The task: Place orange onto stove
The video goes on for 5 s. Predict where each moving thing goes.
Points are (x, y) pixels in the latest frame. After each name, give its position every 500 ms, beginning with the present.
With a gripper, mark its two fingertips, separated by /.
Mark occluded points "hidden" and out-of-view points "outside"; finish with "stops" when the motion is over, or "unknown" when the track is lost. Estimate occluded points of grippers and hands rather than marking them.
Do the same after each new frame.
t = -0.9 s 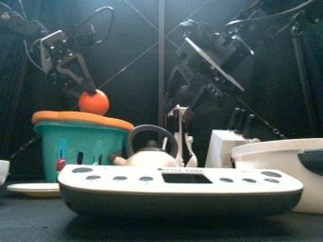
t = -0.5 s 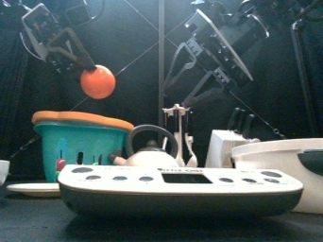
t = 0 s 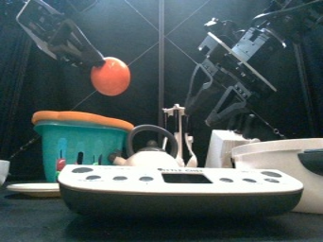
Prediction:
orange ball: (111, 76) (138, 81) (154, 94) (164, 118) (165, 138) (157, 145) (164, 134) (169, 123) (161, 132) (161, 141) (163, 142)
left gripper: (102, 64)/(104, 67) (127, 70)/(132, 65) (144, 83)/(146, 79) (162, 105)/(152, 109) (169, 125)/(149, 133) (165, 135)/(142, 138) (175, 127)/(151, 126) (186, 117)/(152, 116) (183, 125)/(139, 123) (185, 134)/(136, 133) (188, 136)/(136, 134)
right gripper: (187, 114)/(208, 125) (198, 114)/(220, 123) (209, 113)/(229, 122) (211, 115)/(231, 124) (212, 116)/(232, 125) (213, 117)/(233, 125) (214, 119)/(234, 127) (217, 119)/(238, 127) (221, 117)/(242, 125) stops

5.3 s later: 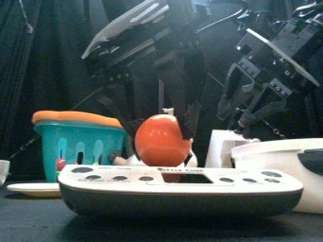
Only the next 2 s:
orange ball: (163, 142) (152, 142) (155, 142) (152, 141) (149, 140)
left gripper: (189, 139)/(134, 136) (176, 126)/(133, 123) (176, 106)/(139, 109) (161, 98)/(135, 97) (139, 98)/(119, 99)

